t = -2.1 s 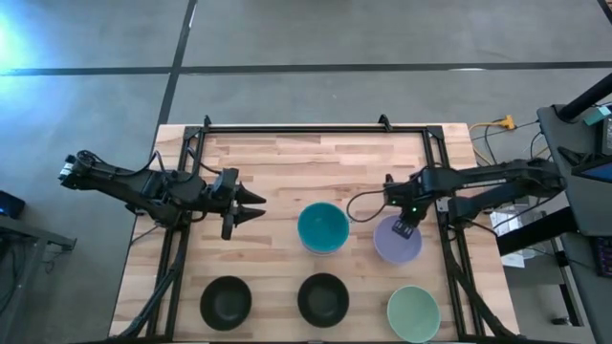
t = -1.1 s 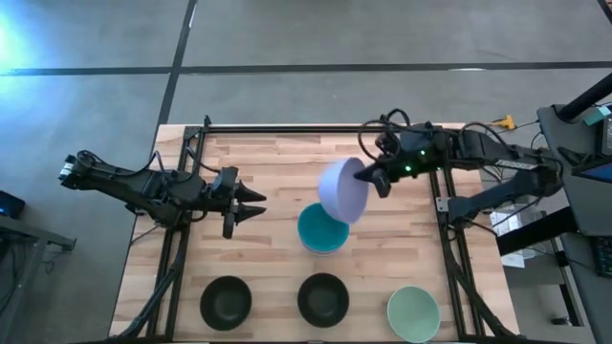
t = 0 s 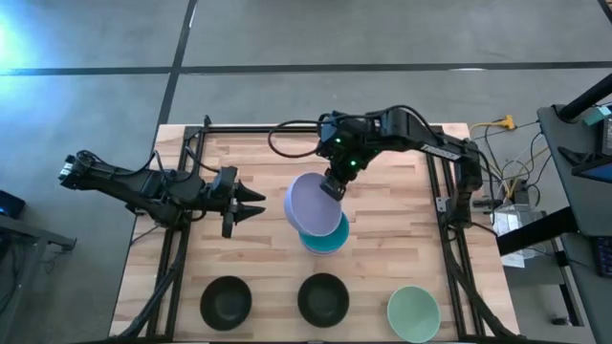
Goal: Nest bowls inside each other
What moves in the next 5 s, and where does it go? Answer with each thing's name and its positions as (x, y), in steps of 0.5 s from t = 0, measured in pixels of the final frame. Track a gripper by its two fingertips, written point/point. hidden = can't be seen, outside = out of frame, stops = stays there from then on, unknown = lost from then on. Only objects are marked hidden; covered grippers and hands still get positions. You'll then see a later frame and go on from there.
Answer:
lavender bowl: (313, 204) (318, 211) (320, 218) (323, 224) (329, 231) stops
robot's left gripper: (266, 198)/(266, 208) (266, 199)/(266, 208) (264, 201)/(265, 211) (260, 204)/(261, 213) (261, 205)/(262, 214) (261, 205)/(262, 214) (261, 205)/(262, 214) (261, 205)/(262, 214) (261, 205)/(262, 214) (260, 206)/(261, 215) (260, 210)/(259, 219)
robot's right gripper: (323, 187)/(323, 187) (332, 196)/(332, 196) (325, 204)/(325, 204) (333, 205)/(333, 205) (338, 210)/(338, 210) (335, 214)/(335, 213) (334, 216)/(334, 214) (332, 214)/(335, 207) (325, 218)/(326, 213) (332, 216)/(332, 216) (329, 214)/(329, 214)

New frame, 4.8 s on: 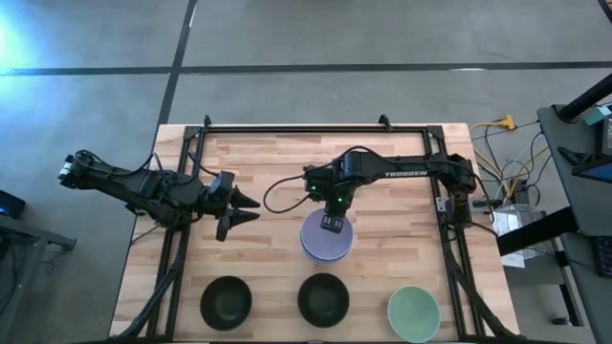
black bowl: (226, 303) (226, 303) (226, 303) (226, 303) (227, 306) (240, 283) (270, 253) (321, 232) (332, 228) (328, 228) (326, 228)
robot's left gripper: (260, 206)/(260, 215) (238, 247)/(237, 256) (223, 269)/(223, 279) (217, 277)/(217, 287) (222, 283)/(222, 290) (221, 275)/(221, 276) (264, 231)/(264, 231) (317, 215)/(317, 215) (312, 210)/(312, 210) stops
robot's right gripper: (331, 216)/(331, 216) (332, 195)/(332, 195) (357, 191)/(357, 191) (353, 201)/(353, 201) (352, 203)/(352, 203) (354, 208)/(354, 208) (355, 213)/(355, 213) (383, 227)/(383, 227) (395, 223)/(395, 223) stops

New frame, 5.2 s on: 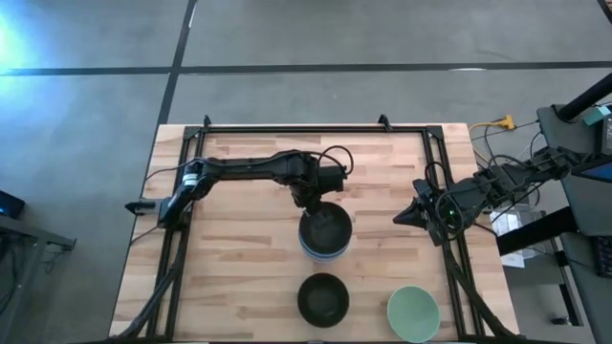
black bowl: (323, 300) (323, 300) (323, 300) (323, 300) (323, 300) (322, 299) (320, 299) (302, 287) (302, 236) (319, 197) (325, 201)
robot's left gripper: (309, 207)/(313, 213) (301, 196)/(308, 207) (289, 221)/(295, 236) (294, 262)/(301, 268) (291, 281)/(298, 284) (299, 289)/(306, 292) (299, 290)/(305, 293) (290, 286)/(290, 286) (279, 223)/(279, 223) (311, 185)/(311, 185) (310, 190)/(310, 190)
robot's right gripper: (394, 221)/(394, 221) (394, 221)/(394, 221) (391, 224)/(391, 224) (385, 234)/(385, 234) (389, 241)/(389, 241) (390, 241)/(390, 241) (393, 244)/(393, 244) (393, 244)/(393, 244) (389, 234)/(389, 234) (385, 228)/(385, 228) (382, 221)/(382, 221)

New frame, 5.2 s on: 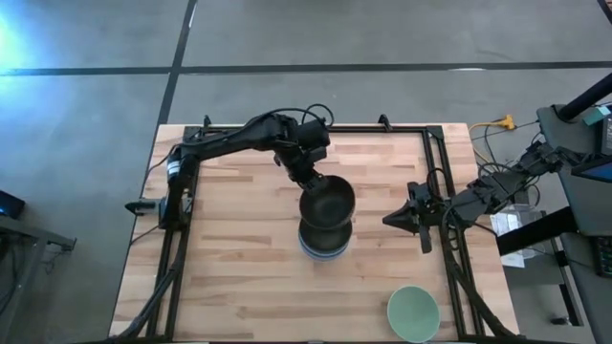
black bowl: (327, 203) (327, 212) (326, 222) stops
robot's left gripper: (313, 190)/(313, 190) (320, 211)/(320, 211) (316, 209)/(316, 209) (306, 207)/(306, 207) (310, 208)/(310, 208) (310, 206)/(312, 209) (305, 192)/(313, 202) (319, 199)/(322, 204) (311, 202)/(314, 206) (286, 220)/(287, 226) (272, 236)/(273, 241)
robot's right gripper: (383, 221)/(383, 221) (389, 221)/(389, 221) (394, 217)/(394, 217) (394, 217)/(394, 217) (394, 217)/(394, 217) (394, 217)/(394, 217) (390, 218)/(390, 218) (385, 222)/(385, 222) (391, 239)/(391, 239) (415, 269)/(413, 264) (410, 293)/(407, 280)

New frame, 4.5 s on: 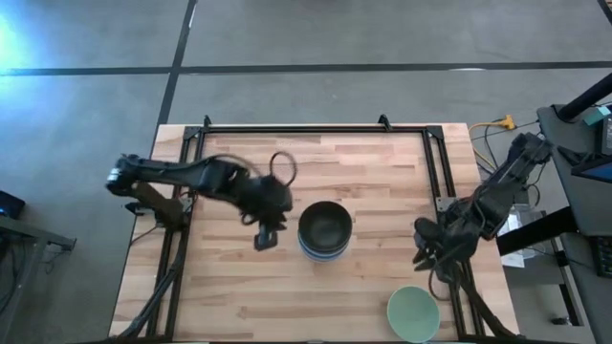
mint green bowl: (413, 313) (413, 313) (418, 314) (380, 253) (346, 222) (335, 228) (333, 229) (329, 229) stops
robot's left gripper: (286, 220)/(287, 226) (272, 236)/(273, 241) (260, 235)/(261, 240) (265, 229)/(266, 234) (270, 224)/(271, 229) stops
robot's right gripper: (415, 269)/(413, 264) (410, 293)/(407, 280) (411, 294)/(410, 292) (385, 259)/(385, 259) (342, 210)/(342, 210) (342, 208)/(342, 208) (333, 208)/(333, 208) (330, 212)/(330, 212) (331, 209)/(331, 208) (328, 210)/(330, 202) (306, 199)/(307, 193)

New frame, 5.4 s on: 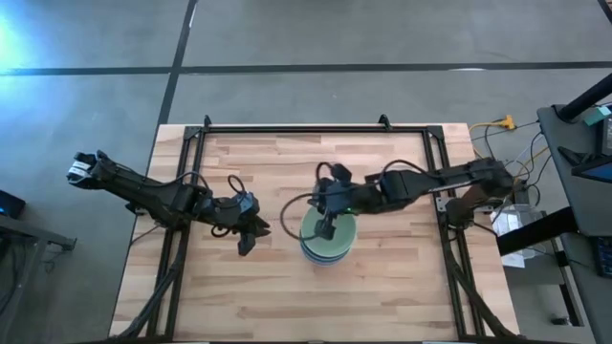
robot's left gripper: (270, 227)/(271, 232) (269, 230)/(270, 235) (270, 231)/(270, 236) (269, 232)/(270, 237) (269, 232)/(270, 237) (270, 231)/(270, 236) (269, 231)/(270, 236) (266, 201)/(266, 207) (239, 155)/(239, 161) (189, 144)/(188, 148) (227, 165)/(227, 168)
robot's right gripper: (307, 201)/(308, 201) (312, 200)/(312, 200) (309, 204)/(309, 204) (331, 215)/(331, 215) (335, 219)/(335, 219) (317, 206)/(317, 206) (303, 206)/(303, 206) (353, 177)/(353, 177) (372, 126)/(372, 126) (433, 122)/(433, 122) (422, 149)/(422, 149)

